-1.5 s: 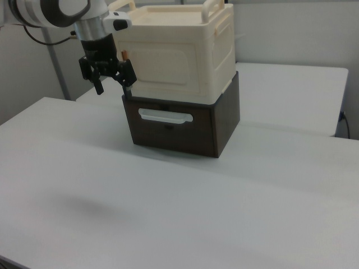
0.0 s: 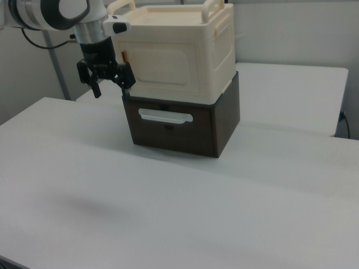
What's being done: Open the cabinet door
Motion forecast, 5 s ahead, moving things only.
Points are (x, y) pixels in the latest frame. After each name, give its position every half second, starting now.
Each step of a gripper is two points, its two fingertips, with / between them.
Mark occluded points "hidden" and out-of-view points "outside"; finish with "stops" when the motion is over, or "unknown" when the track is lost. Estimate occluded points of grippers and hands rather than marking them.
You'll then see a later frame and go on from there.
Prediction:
cream cabinet door with orange handle: (160, 66) (160, 66) (160, 66) (160, 66) (160, 66) (160, 66) (159, 69) (158, 71) (156, 74) (173, 83) (191, 87)
gripper: (127, 100)/(100, 97) (131, 86)/(105, 84) (129, 66)/(109, 63) (129, 59)/(112, 56) (131, 57)/(119, 55) (127, 56)/(123, 55) (126, 57)/(122, 57) (118, 66)/(114, 65) (118, 79)/(112, 78) (155, 101)/(140, 97) (182, 104)/(151, 95)

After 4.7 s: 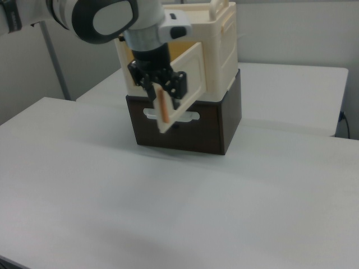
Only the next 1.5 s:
cream cabinet door with orange handle: (180, 87) (199, 88) (205, 88) (207, 88)
gripper: (177, 108)/(155, 101) (167, 98)/(137, 88) (123, 92)/(98, 84) (135, 98)/(109, 91)

